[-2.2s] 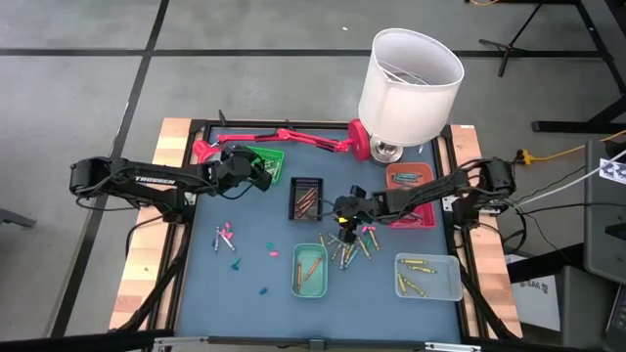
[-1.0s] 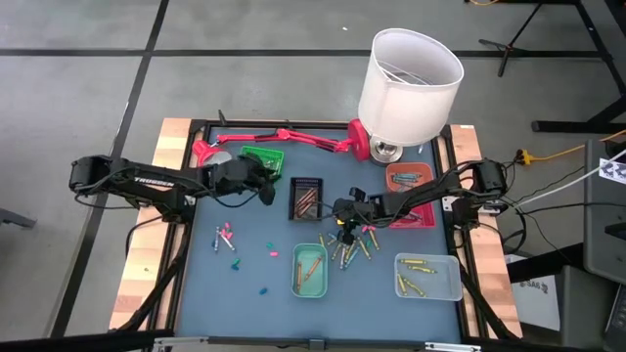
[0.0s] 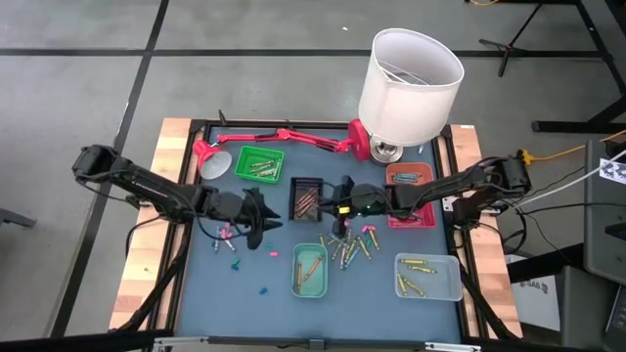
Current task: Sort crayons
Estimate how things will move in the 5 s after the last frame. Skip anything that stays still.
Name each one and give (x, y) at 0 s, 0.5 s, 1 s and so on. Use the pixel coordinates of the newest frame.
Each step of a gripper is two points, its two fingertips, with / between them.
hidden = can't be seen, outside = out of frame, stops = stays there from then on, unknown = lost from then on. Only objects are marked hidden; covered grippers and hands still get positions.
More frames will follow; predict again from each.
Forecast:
brown crayon: (319, 208) (308, 209) (305, 208) (305, 208) (305, 210) stops
robot's left gripper: (283, 218)/(283, 224) (276, 241)/(276, 246) (259, 246)/(262, 249) (232, 249)/(237, 249) (225, 247)/(231, 247) (222, 247)/(228, 246) (224, 245)/(231, 244) (225, 244)/(231, 243) (225, 245)/(230, 245) (229, 243)/(229, 243) (229, 248)/(229, 248)
robot's right gripper: (318, 206)/(319, 205) (306, 205)/(307, 204) (305, 206)/(305, 204) (305, 202)/(306, 201) (306, 202)/(307, 201) (305, 204)/(308, 197) (305, 204)/(308, 197) (305, 204)/(308, 197) (305, 205)/(308, 197) (306, 212)/(307, 204) (333, 211)/(334, 203)

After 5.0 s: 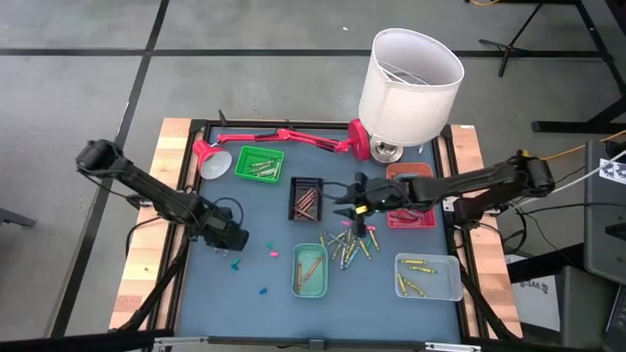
white crayon: (230, 243) (256, 245) (277, 197) (268, 158) hidden hidden (263, 163) stops
blue crayon: (342, 257) (342, 257) (342, 257) (342, 257) (342, 257) (342, 257) (342, 257) (342, 257) (343, 256) (350, 247) (360, 236)
robot's left gripper: (229, 248)/(229, 248) (256, 251)/(256, 251) (279, 201)/(279, 201) (270, 159)/(270, 159) (258, 152)/(260, 153) (253, 156)/(258, 159) (253, 156)/(258, 159) (253, 156)/(258, 159) (253, 156)/(258, 159) (259, 164)/(263, 167) (263, 171)/(266, 174)
robot's right gripper: (333, 211)/(334, 203) (351, 215)/(352, 208) (348, 224)/(350, 217) (343, 232)/(345, 225) (339, 245)/(340, 238) (338, 244)/(339, 237) (339, 243)/(341, 236) (339, 243)/(341, 236) (339, 242)/(340, 237) (342, 241)/(343, 239) (370, 206)/(371, 204)

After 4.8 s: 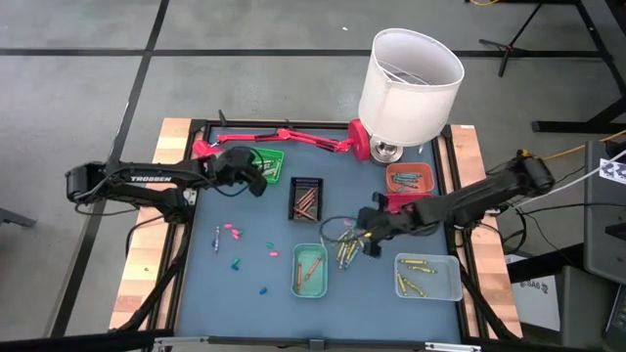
robot's left gripper: (261, 168)/(265, 171) (265, 176)/(268, 180) (266, 177)/(269, 181) (266, 177)/(269, 181) (275, 182)/(278, 186) (269, 223)/(270, 228) (234, 242)/(237, 245) (217, 233)/(221, 235) stops
robot's right gripper: (355, 226)/(356, 225) (389, 186)/(390, 184) (402, 178)/(403, 177) (402, 175)/(407, 170) (398, 174)/(403, 168) stops

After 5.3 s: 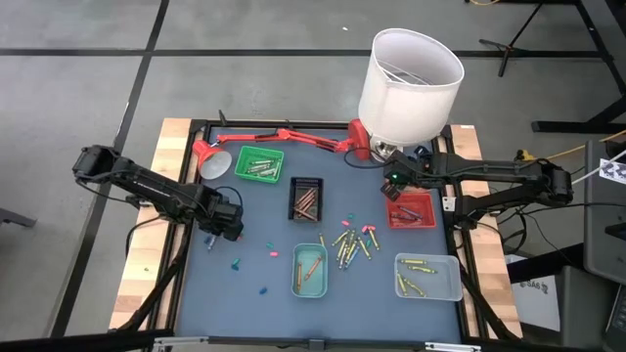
white crayon: (213, 240) (245, 221) (276, 203) (273, 173) (266, 158) hidden hidden hidden hidden hidden (268, 169)
blue crayon: (351, 257) (351, 257) (351, 257) (351, 257) (351, 257) (351, 257) (351, 257) (350, 256) (353, 252) (361, 242) (369, 233)
robot's left gripper: (219, 233)/(220, 233) (250, 237)/(250, 237) (280, 201)/(280, 201) (275, 165)/(275, 166) (265, 156)/(266, 156) (259, 150)/(260, 151) (259, 156)/(264, 161) (261, 160)/(265, 164) (277, 163)/(279, 166) (300, 189)/(301, 191) (301, 228)/(301, 230)
robot's right gripper: (393, 173)/(398, 168) (376, 199)/(379, 193) (359, 206)/(361, 200) (358, 237)/(358, 230) (357, 260)/(356, 252) (357, 262)/(355, 254) (356, 257)/(354, 249) (357, 257)/(355, 250) (356, 255)/(356, 253) (357, 253)/(357, 252) (367, 242)/(367, 241)

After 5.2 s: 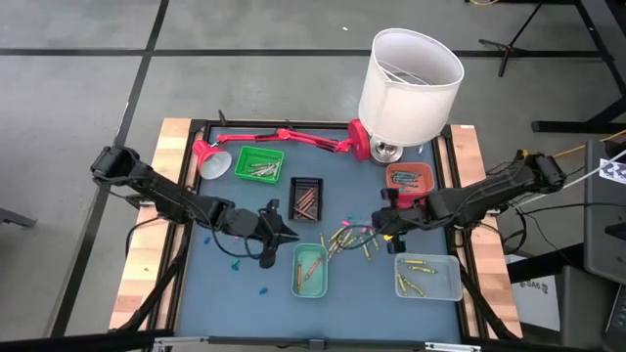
robot's left gripper: (300, 236)/(300, 239) (298, 243)/(298, 246) (298, 243)/(298, 246) (298, 241)/(298, 243) (293, 221)/(293, 223) (285, 217)/(286, 219) (280, 235)/(284, 241) (291, 251)/(294, 255) (292, 257)/(295, 260) stops
robot's right gripper: (374, 224)/(374, 222) (401, 188)/(401, 187) (406, 177)/(407, 176) (405, 179)/(408, 173) (395, 190)/(398, 184) (386, 193)/(388, 187) stops

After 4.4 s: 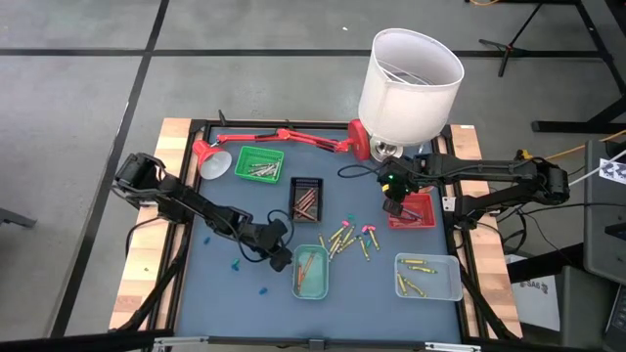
robot's left gripper: (288, 260)/(292, 263) (288, 259)/(292, 262) (292, 261)/(297, 264) (282, 259)/(287, 262) (290, 264)/(296, 267) (293, 257)/(298, 260) (291, 258)/(296, 260) (290, 258)/(291, 258) (286, 254)/(286, 254) (293, 235)/(293, 235) (309, 195)/(309, 195)
robot's right gripper: (386, 193)/(388, 187) (386, 193)/(388, 187) (386, 193)/(388, 187) (386, 193)/(388, 187) (384, 192)/(386, 186) (383, 192)/(385, 186) (383, 192)/(385, 186) (383, 192)/(385, 186) (383, 192)/(385, 186) (377, 195)/(379, 189) (360, 213)/(360, 206)

